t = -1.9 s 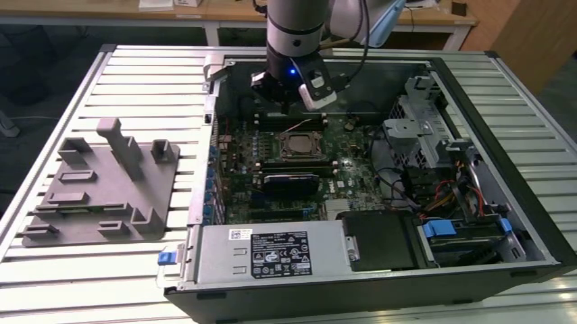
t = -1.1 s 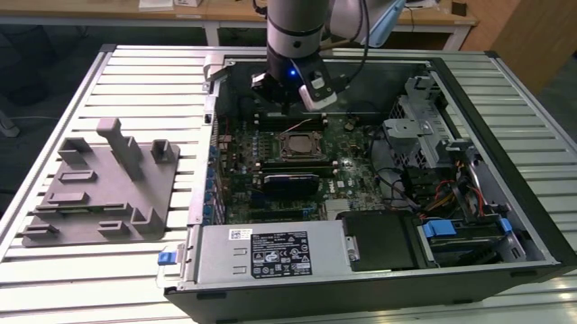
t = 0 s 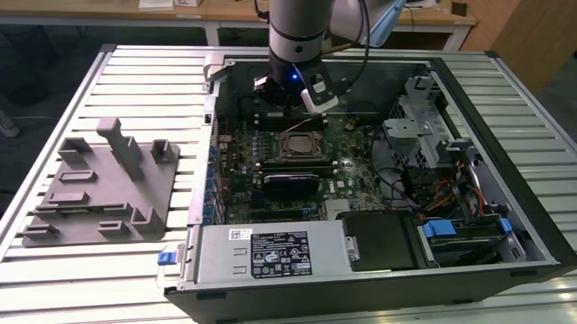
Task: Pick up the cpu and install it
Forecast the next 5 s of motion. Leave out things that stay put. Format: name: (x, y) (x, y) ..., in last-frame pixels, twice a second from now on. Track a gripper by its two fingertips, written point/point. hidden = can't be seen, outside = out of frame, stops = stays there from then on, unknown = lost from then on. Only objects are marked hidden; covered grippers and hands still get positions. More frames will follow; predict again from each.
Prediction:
gripper: (288, 117)/(287, 117) (289, 118)/(289, 118) (290, 119)/(290, 119) (290, 120)/(290, 120) (291, 121)/(291, 121) (293, 122)/(292, 122) (294, 122)/(294, 122) (296, 124)/(295, 124) (298, 125)/(298, 125) (301, 126)/(301, 126) (303, 126)/(303, 126)

